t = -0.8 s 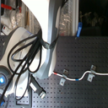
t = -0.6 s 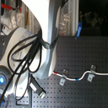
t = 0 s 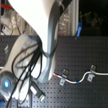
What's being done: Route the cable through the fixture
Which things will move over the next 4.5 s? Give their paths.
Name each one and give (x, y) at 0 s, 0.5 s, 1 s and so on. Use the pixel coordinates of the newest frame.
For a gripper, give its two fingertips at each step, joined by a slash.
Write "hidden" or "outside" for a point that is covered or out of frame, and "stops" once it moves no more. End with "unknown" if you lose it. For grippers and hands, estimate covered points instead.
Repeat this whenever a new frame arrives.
white cable with red and blue marks: (56, 74) (56, 74) (56, 74) (57, 73) (56, 73) (56, 72) (55, 71) (55, 72) (55, 74) (55, 74)
robot gripper: (34, 66)/(33, 70) (35, 71)/(34, 74) (37, 70)/(36, 73) (39, 69)/(38, 72) (38, 69)/(37, 72) (36, 69)/(35, 72) (34, 69)/(33, 72) (35, 69)/(34, 72) (35, 67)/(34, 70) (33, 65)/(32, 68)

